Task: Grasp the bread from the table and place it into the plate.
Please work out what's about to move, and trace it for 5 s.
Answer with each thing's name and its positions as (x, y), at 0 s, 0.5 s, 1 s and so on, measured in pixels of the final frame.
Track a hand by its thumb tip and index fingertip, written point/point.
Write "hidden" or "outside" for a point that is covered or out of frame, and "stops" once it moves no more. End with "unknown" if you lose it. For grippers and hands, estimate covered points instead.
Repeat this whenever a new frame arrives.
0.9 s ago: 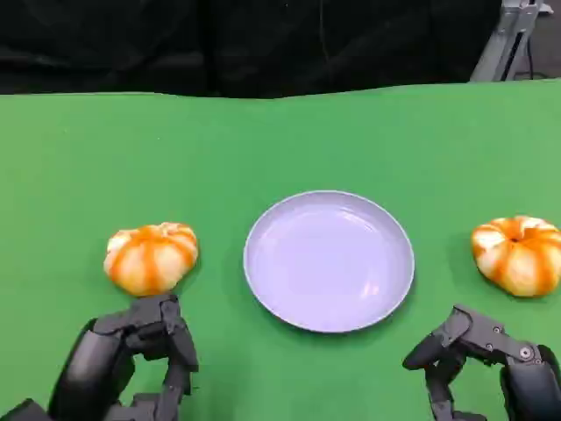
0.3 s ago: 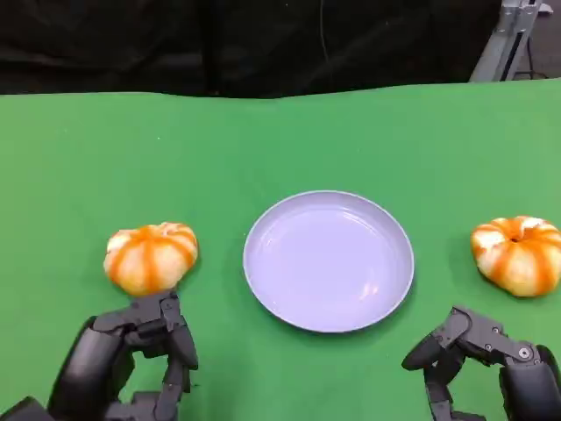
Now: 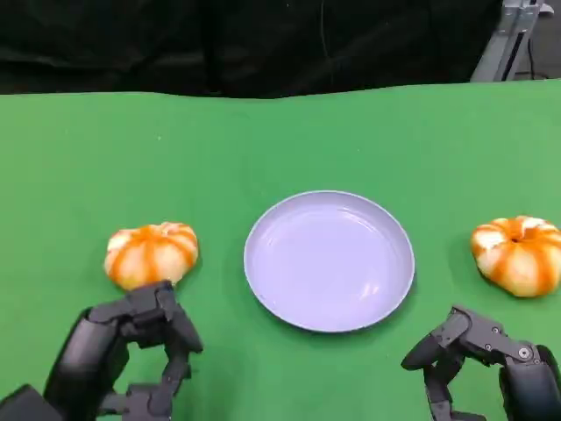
orange striped bread roll: (151, 258) (151, 258) (151, 258) (151, 258) (151, 258) (156, 256) (173, 245) (189, 235) (293, 239) (323, 256) (334, 268)
left robot hand: (173, 332)/(201, 351) (202, 356)/(216, 253) (175, 309)/(209, 212) (164, 301)/(203, 225) (163, 292)/(197, 234) (179, 283)/(204, 250) (199, 270)/(218, 243) (219, 257)/(233, 237) (319, 266)/(336, 243) (328, 295)/(373, 240) (309, 303)/(363, 221)

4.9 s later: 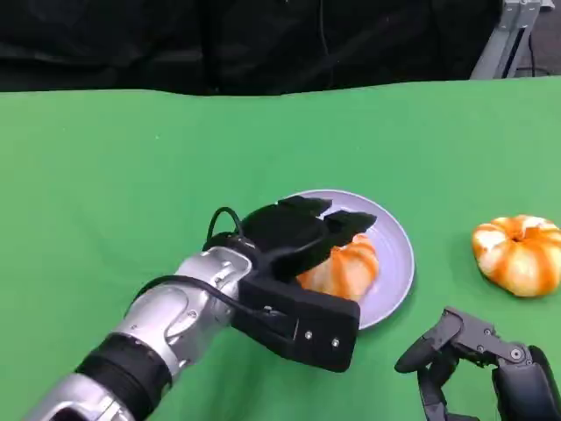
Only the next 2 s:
left robot hand: (317, 303)/(376, 218) (275, 303)/(312, 230) (233, 303)/(249, 241) (190, 314)/(223, 319) (180, 326)/(211, 343)

